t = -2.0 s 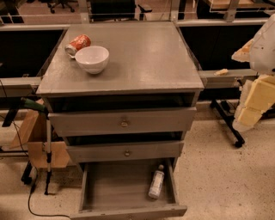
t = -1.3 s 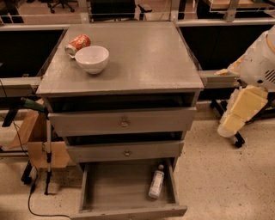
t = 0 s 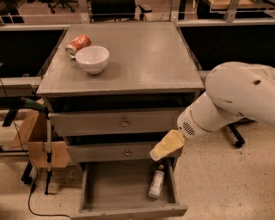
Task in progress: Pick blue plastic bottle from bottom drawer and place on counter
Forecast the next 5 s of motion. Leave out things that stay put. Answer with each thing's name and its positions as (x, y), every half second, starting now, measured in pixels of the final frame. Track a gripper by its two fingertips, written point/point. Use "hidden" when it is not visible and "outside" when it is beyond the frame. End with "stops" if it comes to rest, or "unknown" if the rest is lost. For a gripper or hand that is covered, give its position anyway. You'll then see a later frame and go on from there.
white gripper with yellow fingers: (153, 158)/(180, 116) (150, 159)/(178, 122) (150, 166)/(175, 137) (149, 171)/(174, 147) (148, 174)/(174, 151) (144, 174)/(175, 153) (137, 174)/(177, 158) (133, 176)/(173, 169) (132, 182)/(169, 183) (132, 182)/(169, 184) (131, 181)/(166, 186)

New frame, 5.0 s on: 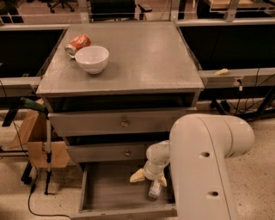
clear plastic bottle with blue label: (157, 182) (157, 182) (157, 182) (157, 182) (157, 182) (157, 182) (156, 182) (157, 182) (160, 181) (165, 179) (172, 177)
white gripper with yellow fingers: (131, 181)/(166, 186) (129, 182)/(162, 189) (130, 185)/(156, 192) (133, 184)/(159, 192) (135, 182)/(163, 193) (137, 182)/(165, 193) (144, 186)/(163, 193) (147, 188)/(161, 194) (150, 188)/(164, 194) (155, 188)/(169, 192) (162, 186)/(178, 190)

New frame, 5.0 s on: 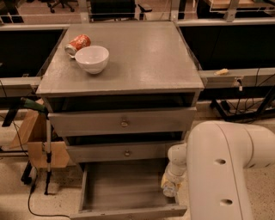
clear plastic bottle with blue label: (172, 177) (181, 176) (188, 170) (194, 159) (199, 144) (206, 142) (226, 136) (238, 112) (239, 82) (220, 61) (206, 52)
white gripper with yellow fingers: (162, 186)/(178, 190) (171, 187)/(188, 190) (179, 182)/(197, 184) (186, 172)/(204, 174) (191, 157)/(211, 159) (197, 155)/(217, 157) (216, 150)/(238, 152) (226, 128)/(253, 133) (226, 99)/(257, 104) (208, 78)/(236, 81) (192, 68)/(218, 70)

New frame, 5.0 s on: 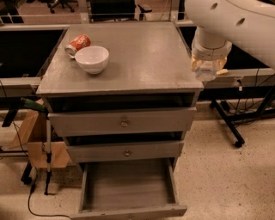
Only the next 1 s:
clear plastic bottle with blue label: (206, 52) (193, 52) (181, 56)
white gripper with yellow fingers: (192, 68)/(218, 70) (182, 68)/(207, 68) (172, 70)/(195, 68)

